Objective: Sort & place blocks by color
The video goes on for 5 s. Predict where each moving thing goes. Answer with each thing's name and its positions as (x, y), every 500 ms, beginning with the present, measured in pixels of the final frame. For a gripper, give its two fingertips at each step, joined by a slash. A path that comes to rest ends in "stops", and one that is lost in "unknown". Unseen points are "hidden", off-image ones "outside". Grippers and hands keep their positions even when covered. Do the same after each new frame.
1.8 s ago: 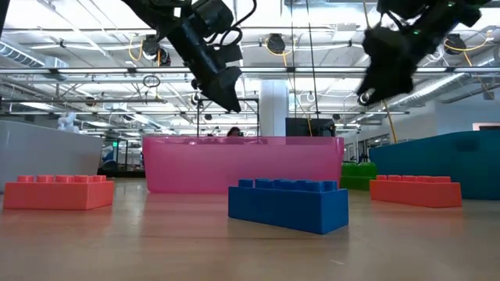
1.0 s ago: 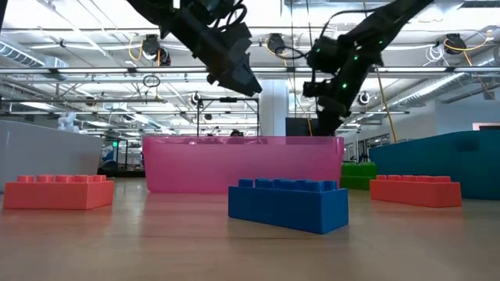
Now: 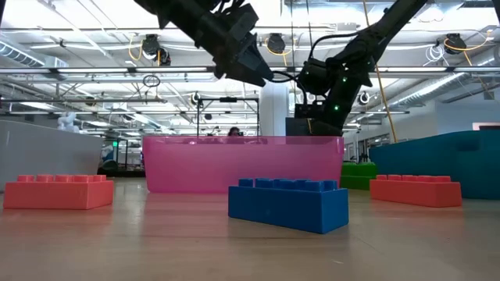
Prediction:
orange block: hidden hidden hidden (303, 101) (299, 68) (291, 56) (287, 54) (285, 56) (284, 58) hidden hidden
robot's left gripper: (265, 84)/(272, 77) (266, 83)/(273, 76) (269, 80)/(275, 75) (277, 56)/(286, 52) (275, 58)/(286, 53) (281, 47)/(297, 34) (285, 45)/(297, 32) (284, 48)/(291, 41) (224, 37)/(230, 35) (130, 46)/(138, 44) (54, 100)/(66, 104)
robot's right gripper: (314, 164)/(316, 161) (315, 179)/(316, 176) (320, 170)/(320, 169) (305, 81)/(305, 81) (300, 67)/(299, 69) (295, 54)/(294, 56) (292, 57)/(290, 59) (291, 55)/(290, 57) (292, 63)/(293, 69) (293, 70)/(297, 73) (291, 63)/(296, 66)

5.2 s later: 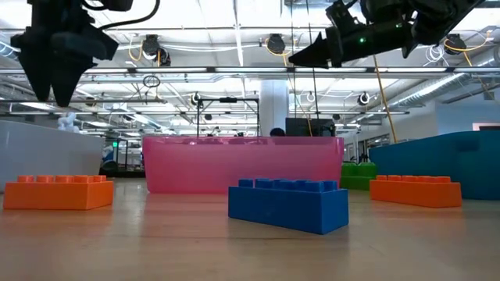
orange block: (59, 193) (59, 193) (59, 193) (59, 193) (59, 193) (61, 192) (67, 192) (74, 191) (65, 172) (53, 149) (41, 126)
robot's left gripper: (41, 101)/(60, 107) (117, 64)/(125, 35) (114, 69)/(97, 42) (70, 140)/(13, 126) (98, 151)/(58, 149) (102, 150)/(64, 146) (88, 172)/(45, 173) (68, 196)/(40, 201) (101, 116)/(91, 114) (65, 80)/(68, 81) (26, 130)/(31, 135)
robot's right gripper: (292, 60)/(297, 64) (318, 59)/(319, 69) (348, 54)/(344, 70) (347, 52)/(343, 68) (340, 41)/(336, 58) (340, 41)/(335, 55) (337, 35)/(333, 51) (335, 37)/(333, 51) (334, 35)/(333, 49) stops

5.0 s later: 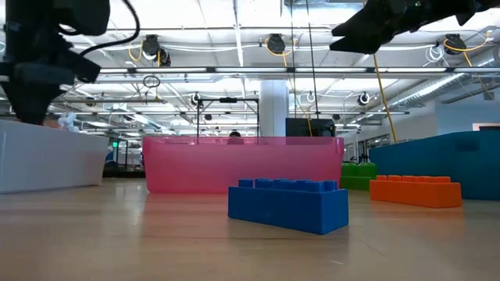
blue block: hidden hidden hidden hidden hidden (24, 161) (117, 99) hidden hidden hidden hidden
robot's left gripper: (26, 130)/(31, 135) (37, 124)/(42, 125) (87, 74)/(73, 51) outside outside outside (177, 92)/(166, 91) (225, 115)/(222, 116) (260, 97)/(259, 99) (275, 79)/(277, 76) (274, 67)/(276, 63)
robot's right gripper: (333, 32)/(332, 46) (333, 32)/(332, 47) (333, 31)/(332, 47) (332, 30)/(331, 46) (332, 31)/(332, 46) (331, 27)/(330, 43) (330, 23)/(329, 39) (330, 25)/(329, 39) (316, 39)/(317, 51) (328, 82)/(335, 88) (339, 102)/(341, 104)

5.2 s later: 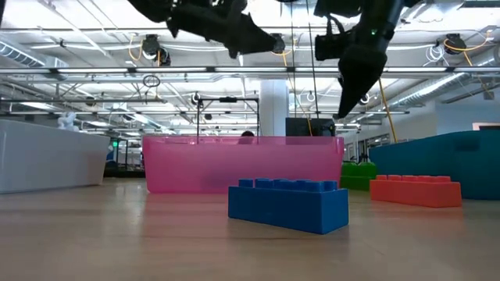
green block: (359, 176) (359, 176) (359, 176) (359, 176) (359, 176) (359, 176) (359, 176) (359, 174) (363, 158) (394, 106) (449, 102)
robot's left gripper: (273, 46)/(275, 41) (217, 16)/(219, 9) outside (194, 1)/outside (193, 4)/outside stops
robot's right gripper: (344, 111)/(344, 113) (348, 137)/(353, 140) (358, 160)/(362, 157) (364, 180)/(365, 174) (364, 140)/(365, 140) (353, 136)/(354, 137) (354, 163)/(356, 161) (353, 175)/(354, 172) (356, 162)/(357, 161) (388, 100)/(392, 102) (446, 113)/(453, 112)

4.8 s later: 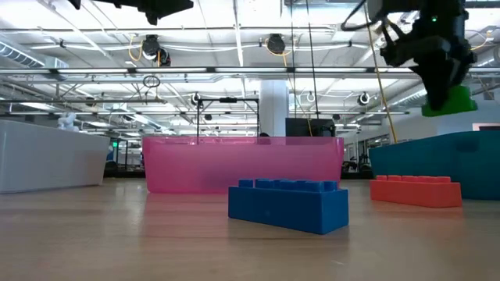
orange block: (416, 191) (416, 191) (416, 191) (416, 191) (416, 191) (416, 191) (416, 191) (416, 191) (412, 183) (406, 171) hidden
robot's left gripper: (193, 5)/outside (193, 5)/outside (193, 5)/outside (193, 7)/outside (193, 7)/outside (193, 10)/(193, 2) (192, 16)/(192, 9) (191, 24)/(190, 18) (191, 24)/(190, 18) (191, 24)/(190, 17) outside
robot's right gripper: (440, 101)/(446, 101) (453, 121)/(460, 118) (414, 117)/(418, 122) (369, 99)/(372, 109) (370, 69)/(367, 82) (396, 103)/(409, 116) (366, 132)/(393, 141) (388, 166)/(417, 167) (402, 172)/(414, 171) (329, 84)/(338, 96) outside

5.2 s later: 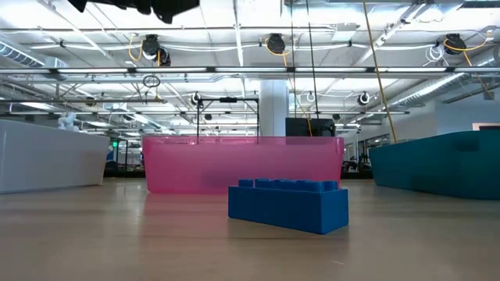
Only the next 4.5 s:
orange block: hidden (212, 2) (212, 2) (212, 4) (211, 6) (210, 8) (174, 17) (133, 58) (96, 97) (72, 117)
robot's left gripper: (199, 2)/outside (216, 7)/outside (225, 2)/outside outside outside (220, 15)/(218, 9) (181, 15)/(180, 10) (136, 73)/(142, 71) (87, 107)/(94, 109) (55, 125)/(56, 127)
robot's right gripper: outside outside outside outside outside outside (226, 12)/(234, 15) (250, 71)/(255, 69) (273, 88)/(278, 81) (275, 75)/(281, 70)

